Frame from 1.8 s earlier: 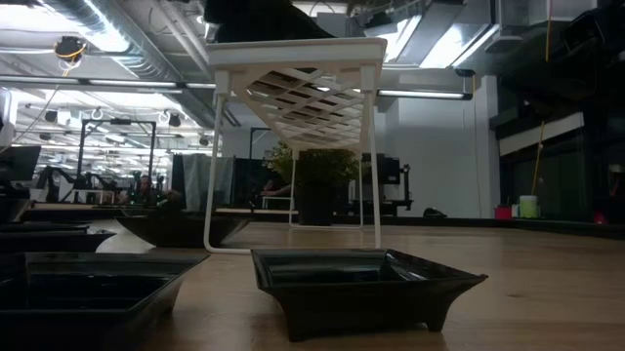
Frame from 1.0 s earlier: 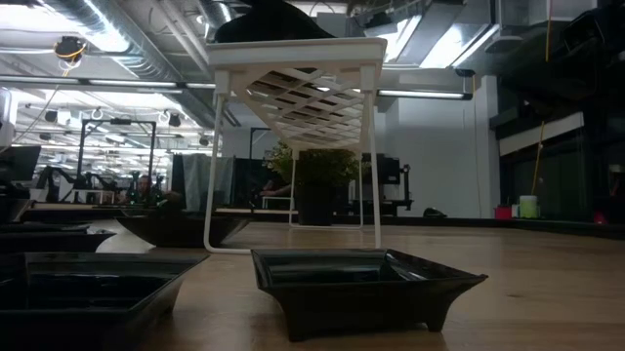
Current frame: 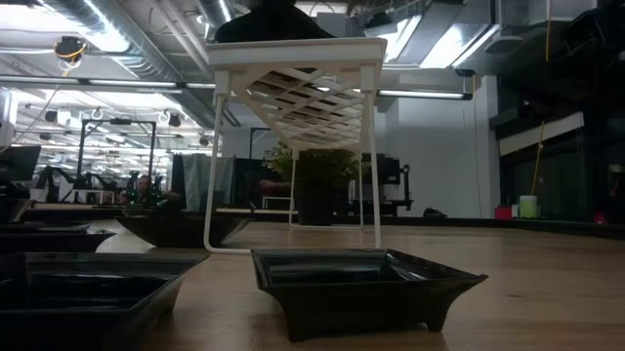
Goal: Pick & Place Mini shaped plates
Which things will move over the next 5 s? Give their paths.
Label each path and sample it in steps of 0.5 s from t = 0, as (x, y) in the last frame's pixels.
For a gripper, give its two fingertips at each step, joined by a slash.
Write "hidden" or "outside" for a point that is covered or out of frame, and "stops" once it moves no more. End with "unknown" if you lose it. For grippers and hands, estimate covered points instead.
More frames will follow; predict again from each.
black square mini plate: (271, 1) (276, 10) (276, 14) (275, 18) (274, 19) (276, 35) hidden hidden hidden hidden hidden
robot's left gripper: outside outside (231, 3)/(231, 3) (230, 6)/(229, 6) (229, 7)/(228, 7) (232, 6)/(223, 7) outside (134, 5)/outside (125, 92)/(122, 90) (148, 116)/(150, 116) (154, 151)/(156, 151)

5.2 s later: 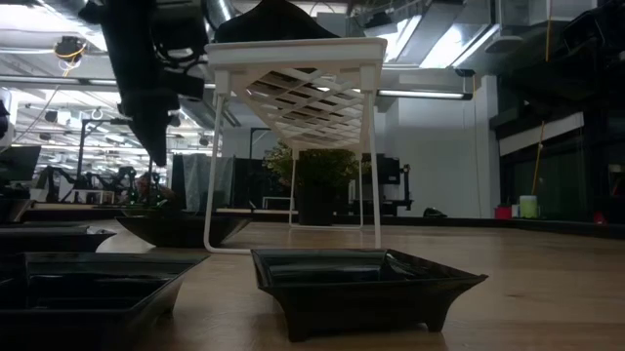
black teardrop mini plate: (162, 217) (162, 217) (162, 217) (162, 217) (162, 217) (162, 217) (166, 211) (183, 180) (209, 143) (223, 116) (231, 103)
robot's left gripper: (159, 163)/(160, 164) (156, 185)/(155, 187) (158, 193)/(156, 195) (156, 206)/(155, 209) (154, 211)/(152, 214) (155, 212)/(154, 215) (159, 206)/(159, 206) (179, 172)/(179, 172) (209, 134)/(209, 135) (225, 103)/(225, 103) (231, 91)/(231, 91)

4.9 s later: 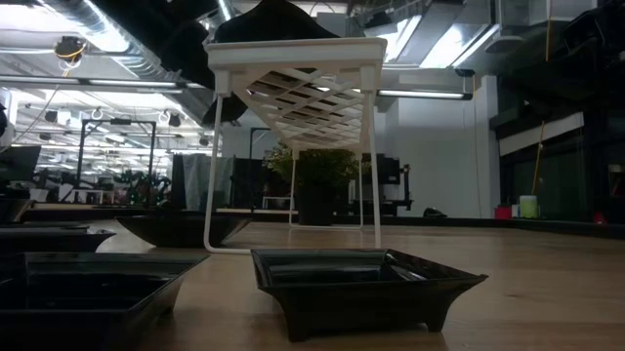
black teardrop mini plate: (228, 105) (239, 92) (252, 79) hidden hidden hidden hidden hidden hidden hidden hidden
robot's left gripper: (230, 93)/(230, 93) (238, 75)/(238, 75) (267, 64)/(267, 64) (303, 60)/(303, 60) (305, 70)/(305, 70) (305, 70)/(306, 70) (306, 65)/(308, 65) (291, 54)/(292, 54) (258, 56)/(259, 55) (217, 78)/(218, 76) (185, 108)/(182, 104)

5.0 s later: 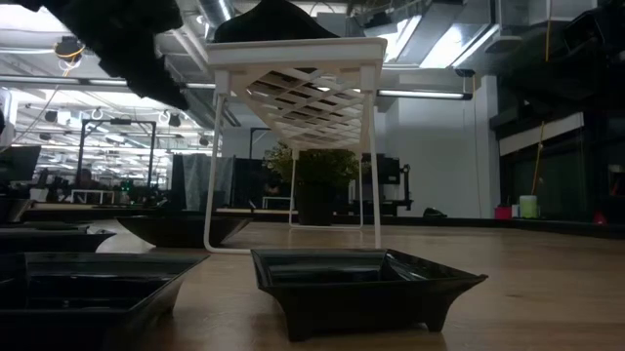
robot's left gripper: (185, 108)/(182, 104) (133, 139)/(128, 134) (104, 137)/(97, 131) (83, 133)/(74, 125) (64, 151)/(54, 145) (25, 173)/(8, 168) outside outside outside outside outside

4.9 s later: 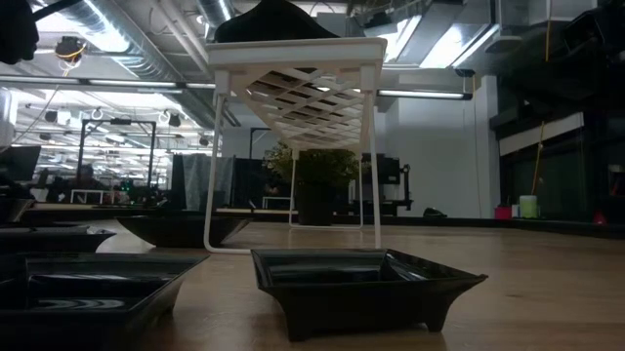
black square mini plate: (3, 212) (3, 212) (3, 212) (3, 212) (3, 212) (3, 212) (11, 204) (29, 182) (66, 153) (118, 136) (179, 100)
robot's left gripper: outside outside outside outside outside outside outside outside (36, 142)/(36, 142) (101, 129)/(101, 129) (164, 102)/(164, 102)

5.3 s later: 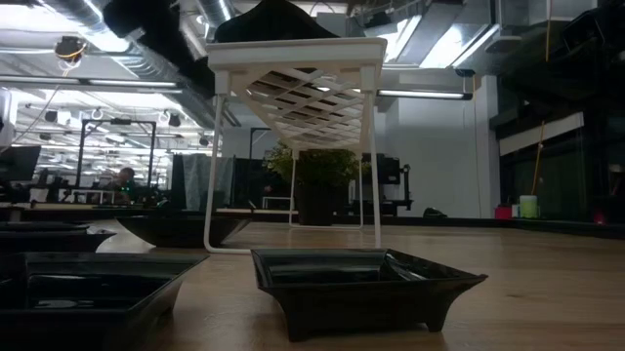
black square mini plate: (217, 75) (236, 52) (256, 30) (271, 11) (270, 11) (270, 17) (272, 24) stops
robot's left gripper: (196, 75)/(196, 75) (240, 37)/(240, 37) (246, 15)/(246, 15) outside outside (223, 11)/(222, 11) (226, 13)/(224, 13) (228, 13)/(222, 12) (231, 10)/(220, 6) (191, 22)/(178, 11) (158, 44)/(149, 36)

